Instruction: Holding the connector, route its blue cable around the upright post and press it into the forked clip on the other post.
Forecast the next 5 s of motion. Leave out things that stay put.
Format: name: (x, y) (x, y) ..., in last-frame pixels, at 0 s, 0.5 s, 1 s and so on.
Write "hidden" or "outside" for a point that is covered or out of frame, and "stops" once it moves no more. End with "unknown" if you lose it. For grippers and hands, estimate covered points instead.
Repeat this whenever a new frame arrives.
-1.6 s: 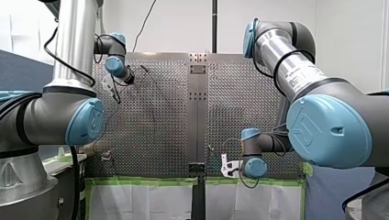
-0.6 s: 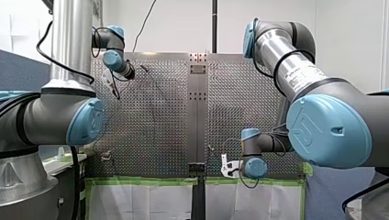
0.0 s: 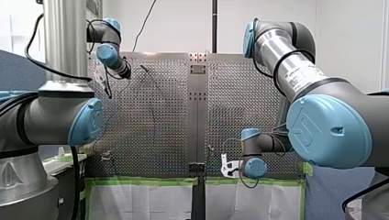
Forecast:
robot's left gripper: (126, 74) (120, 52) (129, 32) (138, 45) (139, 54) (133, 57) (128, 57) (129, 56) (135, 62) (140, 77) (146, 98)

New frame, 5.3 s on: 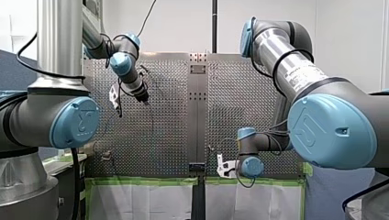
robot's left gripper: (145, 100) (149, 90) (152, 76) (152, 79) (156, 74) (155, 74) (152, 80) (150, 80) (151, 78) (152, 82) (151, 81)

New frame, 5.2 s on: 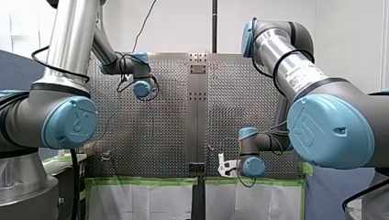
robot's left gripper: (151, 80) (151, 75) (150, 73) (151, 78) (152, 87) (150, 98) (151, 110) (153, 115) (153, 128) (151, 137) (151, 145)

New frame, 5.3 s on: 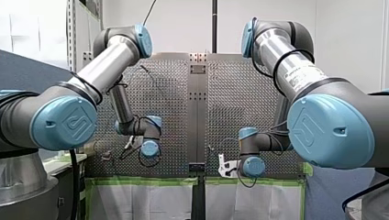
robot's left gripper: (152, 153) (155, 161) (157, 163) (163, 170) (170, 171) (181, 169) (183, 169) (184, 170) (186, 168) (189, 168) (191, 166)
robot's right gripper: (237, 169) (237, 169) (237, 169) (237, 169) (237, 169) (235, 168) (230, 163) (229, 159) stops

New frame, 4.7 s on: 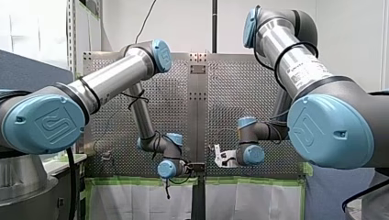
robot's left gripper: (190, 167) (189, 166) (189, 165) (188, 165) (190, 164) (188, 164) (185, 165) (191, 165) (197, 161) (201, 157) (204, 154)
robot's right gripper: (229, 159) (229, 159) (229, 159) (229, 159) (227, 160) (227, 160) (228, 159) (230, 158) (234, 154) (237, 151) (239, 151)

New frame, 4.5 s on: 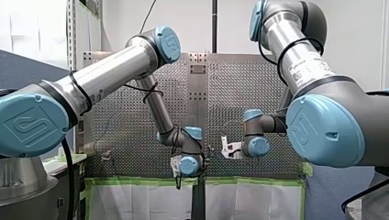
robot's left gripper: (201, 157) (204, 154) (205, 152) (203, 154) (203, 151) (204, 151) (204, 152) (203, 150) (201, 149) (202, 149) (202, 154)
robot's right gripper: (237, 151) (239, 151) (240, 150) (241, 150) (243, 149) (244, 149) (247, 154) (246, 151) (247, 148) stops

